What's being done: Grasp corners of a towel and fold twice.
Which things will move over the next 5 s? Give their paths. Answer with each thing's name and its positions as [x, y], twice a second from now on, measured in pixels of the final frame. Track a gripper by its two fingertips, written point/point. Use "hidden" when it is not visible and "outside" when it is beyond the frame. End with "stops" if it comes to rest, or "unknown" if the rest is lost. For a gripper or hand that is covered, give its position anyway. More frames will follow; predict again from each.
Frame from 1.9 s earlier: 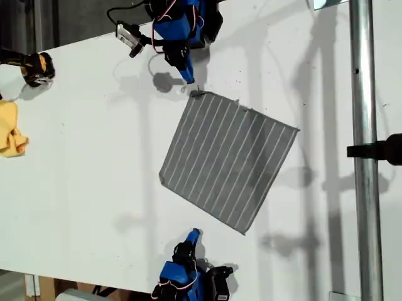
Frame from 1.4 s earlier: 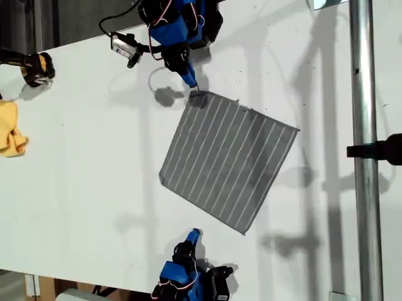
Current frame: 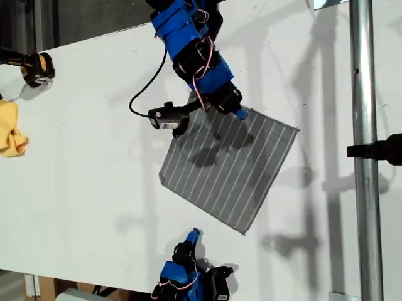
robot's right gripper: [244, 120]/[244, 120] [267, 127]/[259, 121] [274, 128]/[261, 119] [276, 129]/[264, 120] [283, 130]/[270, 122] [278, 129]/[266, 121] [271, 124]/[268, 121] [266, 120]/[266, 120] [260, 119]/[260, 119] [271, 125]/[261, 118] [277, 126]/[263, 116]

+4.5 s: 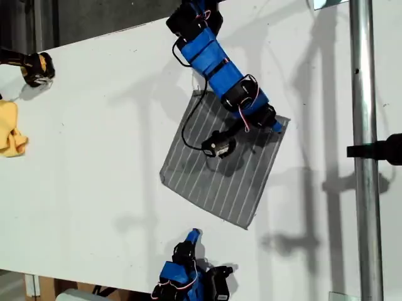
robot's left gripper: [197, 230]/[197, 229] [197, 230]/[197, 229] [197, 230]/[197, 229] [197, 230]/[197, 229] [196, 233]/[196, 232] [209, 219]/[209, 219] [224, 222]/[240, 218] [230, 218]/[252, 211] [233, 218]/[255, 210] [234, 219]/[253, 212] [235, 218]/[241, 215]
robot's right gripper: [272, 126]/[261, 118] [277, 125]/[263, 116] [273, 122]/[266, 117] [271, 122]/[271, 122] [271, 123]/[270, 123] [269, 125]/[269, 125] stops

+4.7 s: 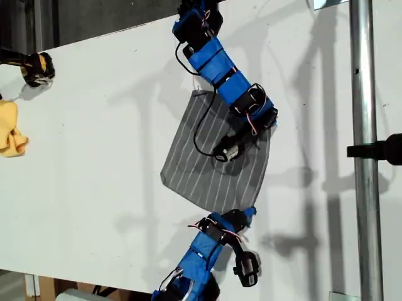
gray striped towel: [220, 155] [216, 155] [217, 155] [216, 153] [206, 150] [198, 149] [189, 147] [189, 147] [192, 146] [194, 148] [195, 149]
robot's left gripper: [235, 218]/[249, 212] [235, 218]/[236, 217] [237, 217]/[238, 216] [223, 211]/[224, 210] [196, 204]/[197, 203] [174, 198]/[175, 197] [162, 191]/[162, 190] [153, 190]/[153, 190] [169, 190]/[170, 189] [183, 197]/[183, 197] [186, 200]/[188, 199]
robot's right gripper: [270, 127]/[270, 127] [271, 129]/[271, 129] [274, 130]/[274, 130] [264, 132]/[263, 132] [227, 121]/[227, 121] [199, 113]/[199, 113] [176, 99]/[176, 99] [169, 95]/[169, 95] [191, 95]/[191, 95] [210, 101]/[210, 101] [216, 98]/[215, 97]

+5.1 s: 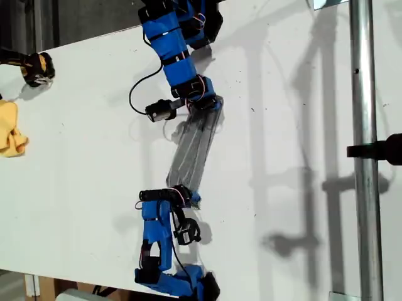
gray striped towel: [195, 149] [197, 149] [197, 149] [197, 149] [197, 149] [197, 149] [197, 149] [196, 147] [194, 137] [190, 126] [186, 140]
robot's left gripper: [187, 203]/[193, 200] [178, 209]/[194, 199] [178, 221]/[187, 209] [195, 222]/[198, 217] [194, 224]/[196, 219] stops
robot's right gripper: [215, 94]/[212, 88] [200, 84]/[196, 68] [199, 72]/[201, 61] [202, 75]/[205, 64] [217, 77]/[221, 57] [215, 91]/[219, 71] [208, 101]/[211, 84] [206, 111]/[206, 107] [193, 97]/[193, 96] [181, 91]/[181, 90] [166, 126]/[167, 125]

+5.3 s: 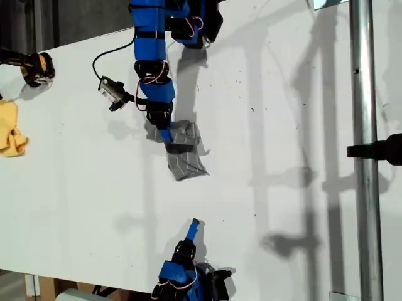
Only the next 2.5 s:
robot's right gripper: [166, 142]/[166, 142] [181, 164]/[181, 163] [175, 163]/[177, 155] [148, 148]/[151, 141] [160, 110]/[160, 109] [191, 83]/[193, 79]

